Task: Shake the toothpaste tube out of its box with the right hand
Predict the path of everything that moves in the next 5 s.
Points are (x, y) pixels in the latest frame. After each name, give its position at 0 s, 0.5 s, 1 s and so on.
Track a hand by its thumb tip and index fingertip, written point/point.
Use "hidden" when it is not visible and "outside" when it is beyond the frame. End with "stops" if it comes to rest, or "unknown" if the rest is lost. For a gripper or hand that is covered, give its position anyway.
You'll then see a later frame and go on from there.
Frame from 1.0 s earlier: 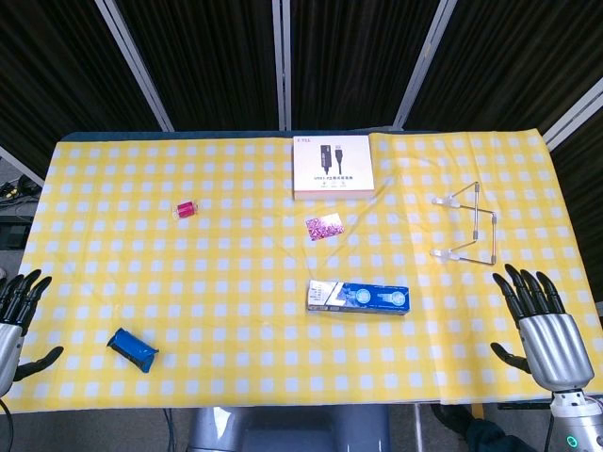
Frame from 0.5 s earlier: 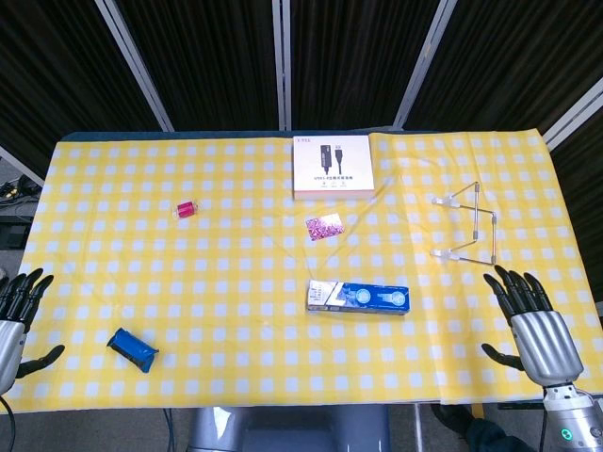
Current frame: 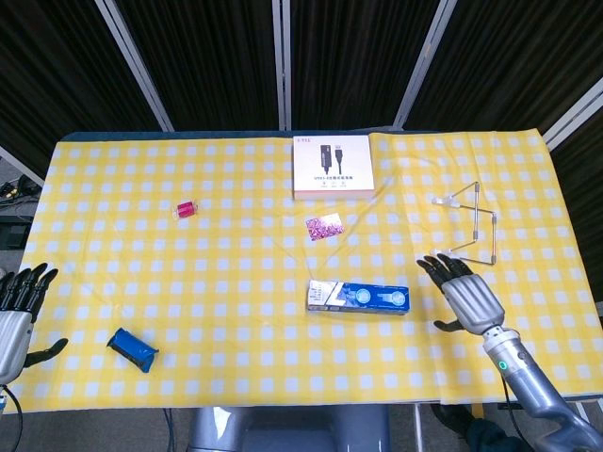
blue and white toothpaste box: (358, 298) (358, 298) (354, 294) (351, 283) (354, 255) (365, 222) (380, 214) (382, 218) (366, 268) (356, 298) (357, 300)
toothpaste tube: hidden hidden hidden hidden hidden hidden (325, 245) (311, 232) (306, 228) stops
right robot hand: (435, 323)/(417, 262) (394, 323)/(373, 272) (380, 314)/(366, 276) (375, 302)/(363, 268) (384, 270)/(361, 239) (405, 233)/(352, 229) (414, 221)/(360, 223) (416, 224)/(369, 218) (396, 278)/(373, 247) (388, 302)/(358, 257) (452, 315)/(432, 257)

